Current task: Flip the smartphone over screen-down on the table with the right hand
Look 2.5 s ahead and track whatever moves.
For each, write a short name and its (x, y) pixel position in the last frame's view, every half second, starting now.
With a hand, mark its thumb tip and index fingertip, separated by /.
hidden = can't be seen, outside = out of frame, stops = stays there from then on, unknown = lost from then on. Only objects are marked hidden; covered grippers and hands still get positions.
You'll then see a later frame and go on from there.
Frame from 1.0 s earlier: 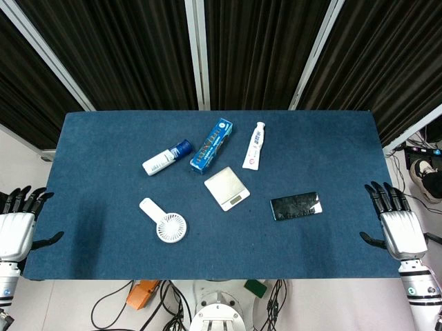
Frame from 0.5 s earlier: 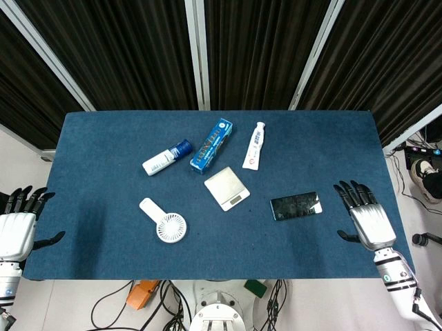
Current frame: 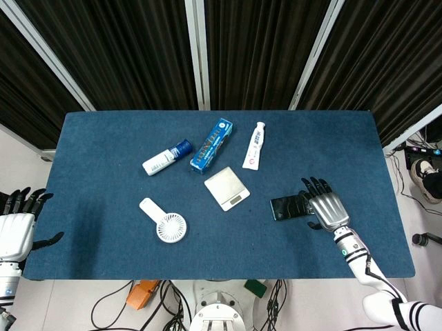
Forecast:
teal smartphone with black screen: (296, 206) (296, 206) (296, 205) (296, 199) (294, 191) (289, 187)
right robot hand: (308, 223)/(300, 192) (303, 221)/(296, 194) (302, 217)/(294, 192) (302, 208)/(293, 191) (300, 195)/(293, 178) (306, 186)/(297, 164)

